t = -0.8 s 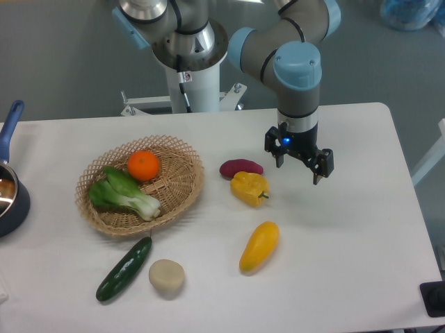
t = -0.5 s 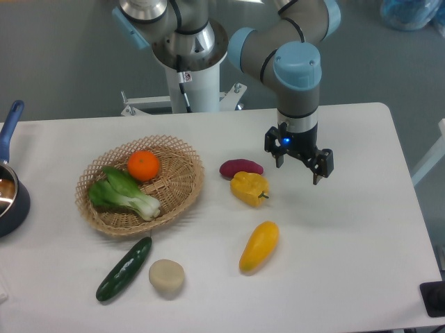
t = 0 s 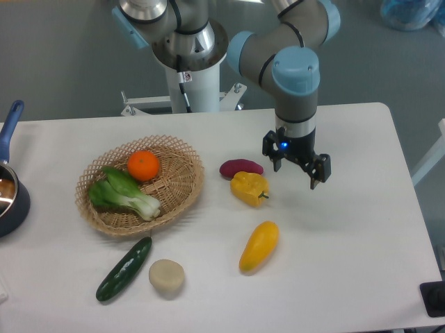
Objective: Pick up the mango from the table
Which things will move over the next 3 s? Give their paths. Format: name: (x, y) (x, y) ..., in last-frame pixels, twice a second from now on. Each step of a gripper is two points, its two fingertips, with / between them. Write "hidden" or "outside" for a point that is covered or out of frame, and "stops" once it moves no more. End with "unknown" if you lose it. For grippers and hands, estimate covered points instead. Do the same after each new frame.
yellow mango: (259, 247) (259, 247) (259, 247) (259, 247) (262, 242) (268, 231) (274, 221)
gripper: (314, 183)/(280, 167) (301, 198)/(266, 185) (282, 233)/(244, 221) (276, 246)/(241, 233) (278, 261)/(244, 247) (266, 257)/(258, 254) (273, 229)/(268, 228)

